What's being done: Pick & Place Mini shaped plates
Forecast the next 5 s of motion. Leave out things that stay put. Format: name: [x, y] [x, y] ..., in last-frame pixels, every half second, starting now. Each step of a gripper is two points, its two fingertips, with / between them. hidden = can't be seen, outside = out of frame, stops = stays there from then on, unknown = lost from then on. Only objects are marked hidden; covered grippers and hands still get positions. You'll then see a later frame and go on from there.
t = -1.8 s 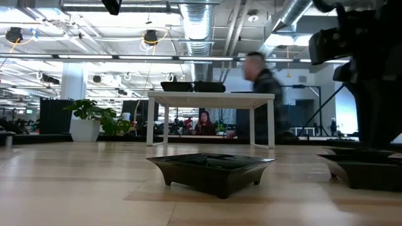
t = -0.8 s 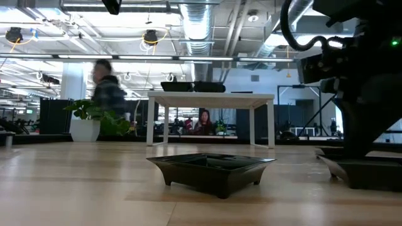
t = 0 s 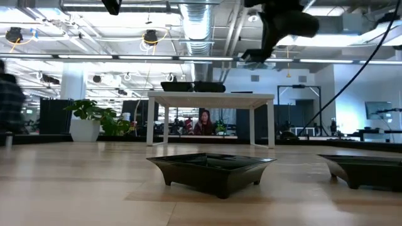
black square mini plate: [254, 58] [251, 68] [246, 80] [243, 90] [244, 94] stops
black square mini plate: [212, 173] [212, 173] [212, 173] [212, 173] [212, 173] [212, 173] [212, 173] [212, 173] [212, 173] [212, 173] [225, 176]
robot's left gripper: outside outside outside outside outside outside [175, 13]/outside [162, 159]/[164, 148] [174, 158]/[177, 148] [182, 154]/[187, 142] [194, 162]/[200, 149]
robot's right gripper: [263, 54]/[263, 54] [254, 64]/[254, 64] [244, 81]/[244, 81] [245, 88]/[245, 88] [243, 82]/[244, 80] [272, 34]/[271, 33] [288, 63]/[288, 64] [283, 60]/[284, 62] [276, 59]/[276, 62] [278, 56]/[278, 60] [277, 53]/[277, 57]

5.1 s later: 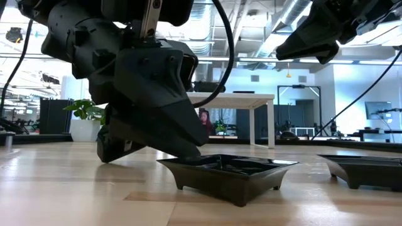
black square mini plate: [228, 176] [193, 144] [198, 160] [202, 163] [206, 110] [211, 56] [210, 37] [209, 33] [207, 33] stops
robot's left gripper: [186, 170]/[192, 159] [175, 175]/[182, 165] [184, 173]/[191, 164] [195, 152]/[195, 152] [211, 18]/[211, 18] [209, 39]/[209, 39] [206, 37]/[206, 37] [202, 32]/[202, 32] [201, 31]/[201, 31] [196, 33]/[196, 33] [197, 32]/[197, 31]
robot's right gripper: [277, 53]/[277, 57] [277, 53]/[277, 56] [277, 53]/[277, 57] [277, 53]/[277, 57] [284, 48]/[283, 52] [264, 42]/[265, 47] [239, 46]/[243, 51] [230, 21]/[233, 26] [214, 20]/[216, 24] [221, 23]/[225, 26] [215, 29]/[218, 32]

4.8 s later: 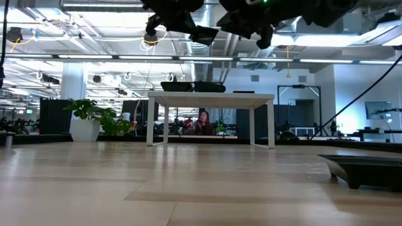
black square mini plate: [203, 35] [206, 34] [207, 35] [222, 40] [242, 59] [243, 71] [241, 79] [242, 86] [243, 87] stops
robot's left gripper: [197, 32]/[197, 32] [200, 29]/[200, 29] [199, 30]/[201, 29] [199, 30]/[204, 27] [197, 39]/[200, 38] [167, 10]/[170, 8] [153, 34]/[155, 31] stops
robot's right gripper: [217, 26]/[221, 29] [214, 31]/[217, 34] [214, 32]/[215, 32] [225, 38]/[225, 38] [251, 55]/[251, 55] [252, 63]/[252, 63] [246, 81]/[246, 81] [248, 85]/[249, 85] [249, 85]/[250, 85] [250, 88]/[251, 88] [251, 88]/[251, 88]

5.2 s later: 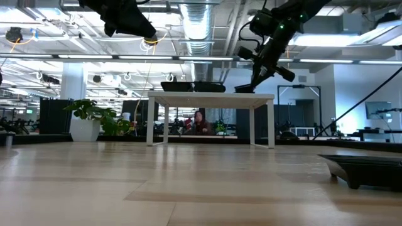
black square mini plate: [244, 89] [243, 94] [243, 94] [244, 92] [246, 90] [246, 90] [246, 90] [246, 90] [247, 90] [246, 88] [243, 81]
robot's right gripper: [250, 88]/[251, 88] [247, 86]/[251, 88] [249, 86]/[254, 87] [240, 97]/[244, 98] [234, 80]/[237, 81] [234, 65]/[236, 67] [245, 77]/[249, 78] [246, 86]/[250, 88] [245, 89]/[248, 89] [247, 90]/[247, 90] [239, 70]/[239, 70]

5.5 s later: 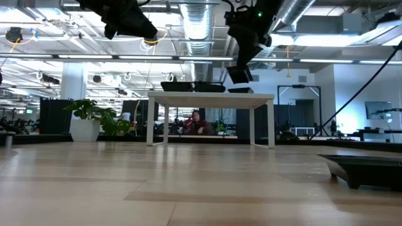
black square mini plate: [239, 74] [245, 82] [242, 81] [241, 86] [241, 90] stops
black square mini plate: [371, 171] [371, 171] [371, 171] [371, 171] [371, 171] [371, 171] [371, 171] [370, 168] [367, 160] [364, 153] [291, 98]
robot's right gripper: [238, 69]/[238, 69] [243, 76]/[243, 76] [241, 76]/[241, 76] [239, 86]/[241, 85] [236, 57]/[238, 57] [291, 5]/[287, 11] [350, 35]/[344, 51] [354, 147]/[352, 154] [351, 167]/[348, 172] [339, 148]/[339, 149] [254, 53]/[254, 53]

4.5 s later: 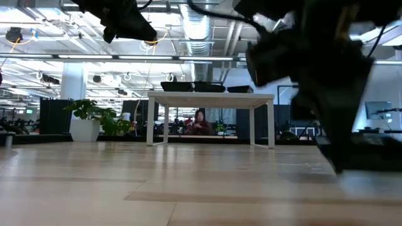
black square mini plate: [364, 153] [291, 98] [245, 69] [241, 77] [240, 85] [240, 87] stops
robot's right gripper: [339, 148]/[339, 149] [254, 53]/[254, 53] [246, 75]/[246, 75] [247, 79]/[247, 79] [246, 80]/[249, 81] [249, 80]/[251, 82] [248, 79]/[248, 79] [251, 82]/[251, 82] [242, 67]/[242, 67] [279, 55]/[279, 55] [386, 43]/[386, 43]

